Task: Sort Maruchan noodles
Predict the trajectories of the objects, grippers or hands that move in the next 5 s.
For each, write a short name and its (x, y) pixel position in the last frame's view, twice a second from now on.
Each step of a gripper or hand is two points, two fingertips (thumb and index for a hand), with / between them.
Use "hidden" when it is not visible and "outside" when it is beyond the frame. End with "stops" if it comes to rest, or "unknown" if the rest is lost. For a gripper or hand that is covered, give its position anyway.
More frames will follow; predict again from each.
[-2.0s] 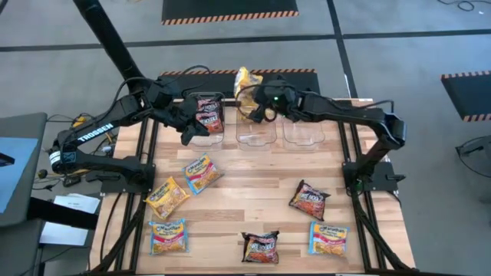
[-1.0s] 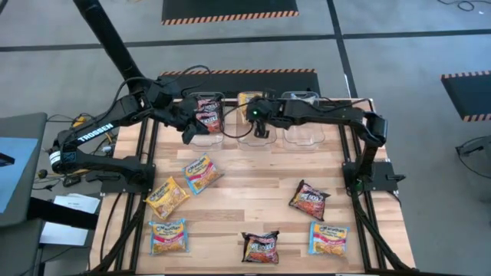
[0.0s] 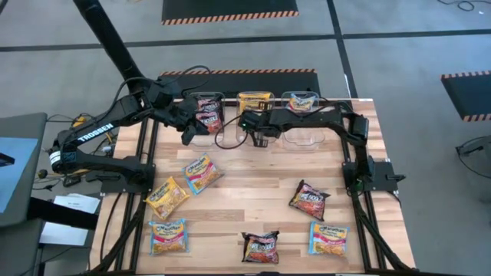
yellow Maruchan noodle packet: (255, 115) (255, 115) (255, 116) (256, 120) (256, 126) (257, 127) (257, 127) (258, 125) (257, 121) (257, 116) (257, 115)
robot's right gripper: (262, 119)/(262, 119) (262, 118)/(262, 117) (260, 121)/(262, 116) (255, 120)/(257, 115) (250, 127)/(253, 120) (253, 132)/(256, 125) (254, 134)/(256, 129) (254, 133)/(254, 133) (254, 122)/(254, 122) (257, 109)/(257, 109) (253, 113)/(254, 113)

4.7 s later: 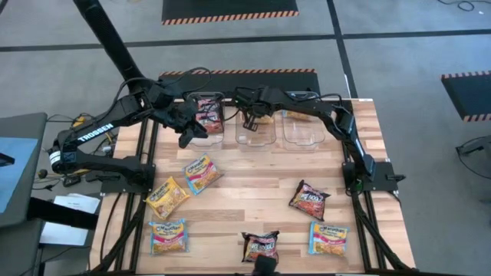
yellow Maruchan noodle packet: (257, 114) (257, 115) (257, 116) (257, 117) (257, 120) (258, 124) stops
robot's left gripper: (207, 131)/(208, 136) (207, 131)/(208, 136) (207, 131)/(208, 136) (207, 131)/(208, 136) (207, 131)/(208, 136) (207, 131)/(207, 136) (206, 131)/(207, 136) (202, 135)/(203, 139) (189, 150)/(191, 155) (183, 164)/(186, 169) (182, 171)/(186, 174)
robot's right gripper: (256, 108)/(256, 108) (253, 115)/(254, 113) (252, 116)/(255, 110) (254, 117)/(257, 110) (253, 121)/(256, 113) (257, 124)/(260, 116) (257, 125)/(260, 117) (254, 119)/(257, 111) (261, 121)/(264, 112) (263, 134)/(266, 125) (269, 149)/(271, 139)

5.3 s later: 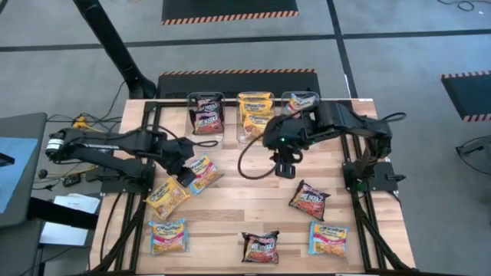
blue Maruchan noodle packet: (202, 173) (202, 173) (202, 173) (201, 176) (200, 180) (199, 182) (199, 183) (204, 184) (207, 186) stops
robot's left gripper: (187, 175)/(191, 180) (196, 168)/(201, 174) (196, 169)/(201, 175) (195, 175)/(200, 181) (196, 183)/(196, 184) (197, 186)/(197, 186) (198, 184)/(198, 184) (203, 187)/(203, 187) (204, 189)/(204, 189) stops
robot's right gripper: (271, 158)/(272, 148) (270, 161)/(271, 150) (269, 157)/(271, 147) (267, 154)/(270, 144) (264, 147)/(268, 138) (263, 148)/(268, 140) (263, 151)/(268, 143) (267, 159)/(272, 151) (276, 183)/(280, 174) (274, 207)/(278, 200) (264, 210)/(267, 204)

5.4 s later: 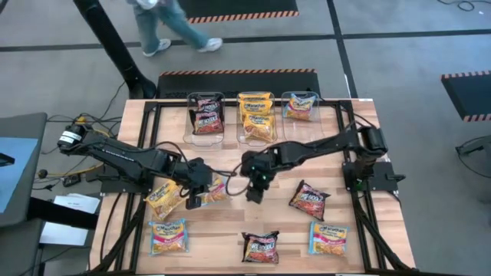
blue Maruchan noodle packet: (212, 188) (214, 188) (219, 188) (223, 186) (224, 185) (224, 182) (224, 182) (225, 182) (225, 182) (232, 173) (243, 158)
robot's left gripper: (209, 191)/(209, 191) (213, 191)/(213, 191) (218, 189)/(218, 189) (221, 188)/(221, 188) (224, 185)/(224, 185) (225, 181)/(225, 181) (225, 180)/(225, 181) (224, 181)/(224, 185) (224, 171)/(224, 178) (223, 158)/(223, 165) (209, 136)/(210, 144)
robot's right gripper: (248, 201)/(250, 197) (234, 180)/(237, 176) (232, 176)/(238, 172) (232, 182)/(238, 179) (234, 183)/(240, 179) (228, 183)/(233, 180) (231, 182)/(231, 182) (230, 182)/(230, 182) (233, 182)/(233, 182) (234, 181)/(234, 181) (247, 162)/(247, 162)

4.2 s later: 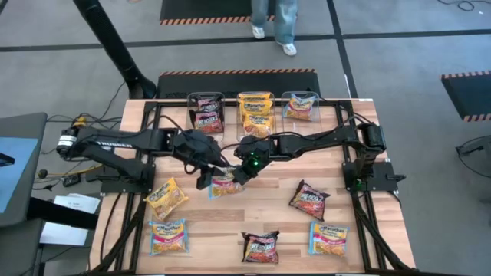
blue Maruchan noodle packet: (226, 182) (237, 167) (250, 150) (275, 126) (298, 111) (304, 109) (299, 112) (298, 114) (298, 116) stops
hand on the left: outside outside (252, 11)/(251, 16) (258, 30)/(257, 35) (285, 38)/(283, 43) (305, 38)/(301, 43) (270, 46)/(268, 50) (261, 52)/(260, 57) (252, 59)/(251, 64) (245, 55)/(244, 60) (256, 55)/(255, 59)
hand on the right: outside outside outside (321, 12)/(323, 19) (345, 12)/(347, 16) (361, 31)/(363, 36) (344, 31)/(347, 34) (327, 34)/(330, 38) (311, 38)/(314, 41) (310, 49)/(312, 54) (316, 41)/(318, 46)
robot's left gripper: (225, 167)/(225, 174) (218, 151)/(219, 158) (204, 129)/(205, 136) (198, 117)/(200, 124) (194, 110)/(198, 116) (191, 105)/(195, 110) (191, 104)/(195, 109) (191, 103)/(195, 109) (191, 104)/(195, 109) (191, 103)/(195, 109) (193, 108)/(197, 114)
robot's right gripper: (233, 181)/(233, 181) (236, 178)/(236, 178) (254, 150)/(255, 150) (282, 125)/(282, 125) (301, 114)/(301, 114) (309, 112)/(309, 112) (303, 113)/(303, 113) (301, 116)/(303, 115) (302, 117)/(307, 115) (304, 111)/(309, 109) (297, 114)/(300, 112)

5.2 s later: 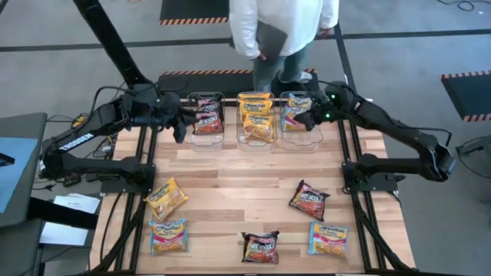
hand on the left: (265, 57)/(263, 61) (297, 48)/(295, 52) (313, 55)/(311, 60) (342, 61)/(339, 65) (317, 31)/(317, 36) (291, 13)/(289, 18) (288, 15)/(284, 19) outside (279, 2)/(278, 7) (300, 16)/(298, 20) (313, 24)/(311, 28)
hand on the right: (320, 34)/(322, 38) (344, 9)/(346, 13) outside outside (375, 14)/(376, 18) (374, 24)/(377, 29) outside (321, 18)/(323, 22) (341, 16)/(342, 22) (362, 16)/(362, 21) (374, 15)/(374, 20)
robot's left gripper: (196, 113)/(199, 119) (198, 124)/(200, 130) (199, 143)/(200, 150) (198, 160)/(197, 167) (196, 170)/(194, 178) (196, 168)/(195, 175) (197, 166)/(196, 173) stops
robot's right gripper: (293, 118)/(296, 116) (283, 138)/(285, 136) (282, 177)/(282, 174) (267, 199)/(264, 196) (257, 215)/(251, 213) (254, 234)/(252, 226) (263, 233)/(262, 222) (261, 237)/(261, 226) (261, 242)/(260, 231) (261, 246)/(262, 237) (258, 240)/(258, 240)

